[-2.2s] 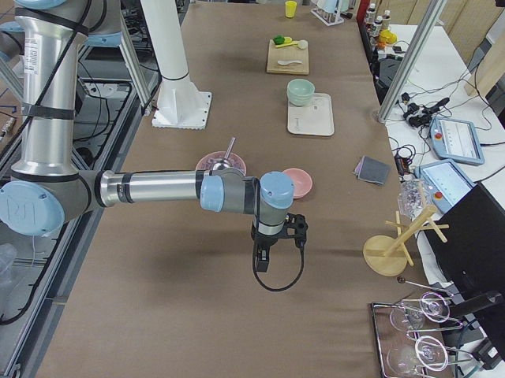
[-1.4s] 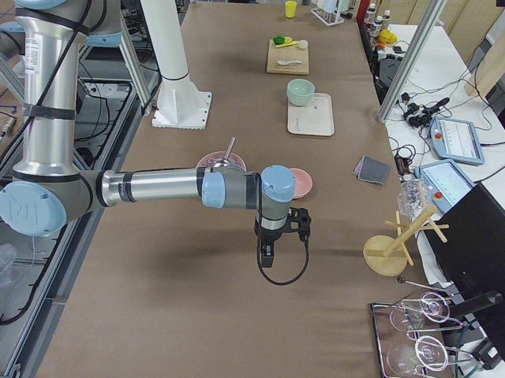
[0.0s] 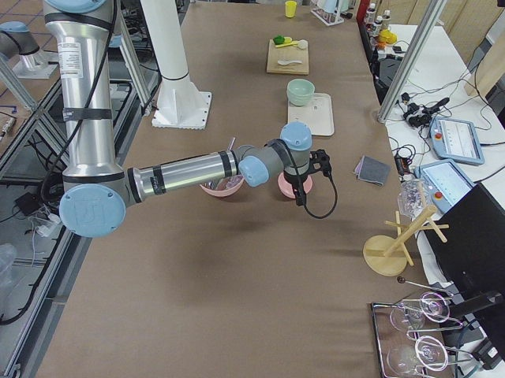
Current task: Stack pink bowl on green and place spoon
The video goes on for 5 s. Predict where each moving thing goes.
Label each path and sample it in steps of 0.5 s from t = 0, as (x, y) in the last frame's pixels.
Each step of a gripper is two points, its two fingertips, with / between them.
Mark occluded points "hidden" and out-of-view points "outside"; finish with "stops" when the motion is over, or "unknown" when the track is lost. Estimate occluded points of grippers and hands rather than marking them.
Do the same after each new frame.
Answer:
small pink bowl: (295, 183) (295, 184) (296, 185) (301, 174) (306, 161) (312, 148) (311, 127) (308, 105) (304, 83) stops
robot's right gripper: (292, 181)/(299, 202) (293, 186)/(296, 205) (298, 191)/(299, 201) (297, 194)/(298, 199) (298, 193)/(298, 195) (311, 169)/(311, 169) (320, 127)/(320, 127) (309, 97)/(309, 97) (303, 86)/(302, 87) (297, 91)/(297, 91) (299, 92)/(299, 92)

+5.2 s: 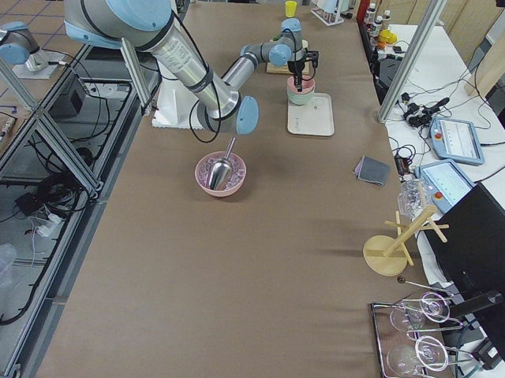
robot's left gripper: outside outside outside outside (298, 3)/(296, 9) (300, 25)/(302, 31) (299, 47)/(303, 54) (298, 58)/(300, 63) (296, 62)/(297, 66) stops
robot's right gripper: (300, 92)/(300, 92) (301, 93)/(301, 93) (302, 93)/(301, 94) (306, 90)/(305, 99) (316, 102)/(317, 116) (329, 128)/(334, 144) (319, 176)/(325, 195) (302, 209)/(309, 231) (297, 216)/(303, 238) stops

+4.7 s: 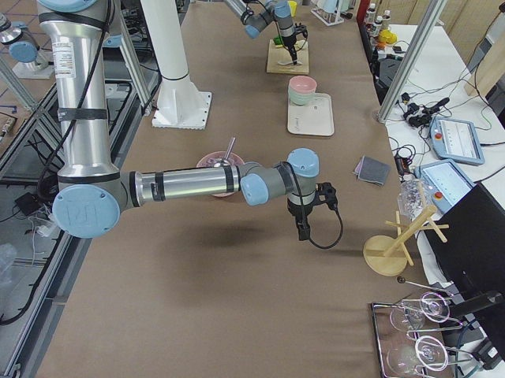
white spoon: (289, 62) (289, 62) (290, 62) (293, 63) (300, 68) (305, 82) (306, 84) stops
robot's left gripper: (295, 63)/(296, 66) (295, 64)/(295, 66) (296, 64)/(296, 65) (302, 65)/(303, 66) (311, 72)/(312, 73) (311, 83)/(313, 84) (310, 83)/(313, 85) (304, 68)/(309, 75) (302, 40)/(302, 49) (292, 10)/(288, 20) outside/(271, 1)
robot's right gripper: (296, 217)/(302, 239) (296, 218)/(302, 240) (295, 220)/(301, 242) (288, 226)/(293, 249) (286, 228)/(290, 251) (285, 229)/(290, 252) (285, 229)/(290, 252) (284, 231)/(289, 254) (281, 233)/(285, 256) stops

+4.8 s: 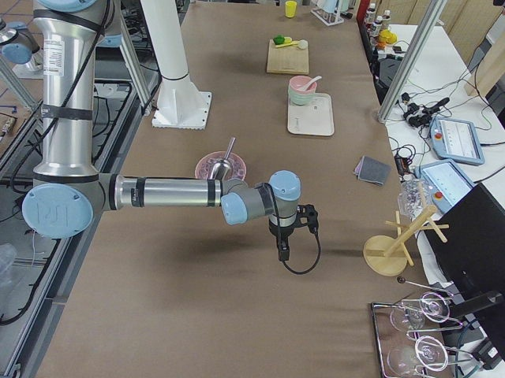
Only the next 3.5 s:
robot's left gripper: outside/(277, 7) outside/(265, 0) outside/(264, 1) outside/(268, 2) outside/(274, 1) outside stops
robot's right gripper: (279, 235)/(282, 258) (280, 231)/(282, 255) (274, 223)/(274, 249) (270, 229)/(269, 255) (267, 233)/(265, 259) stops

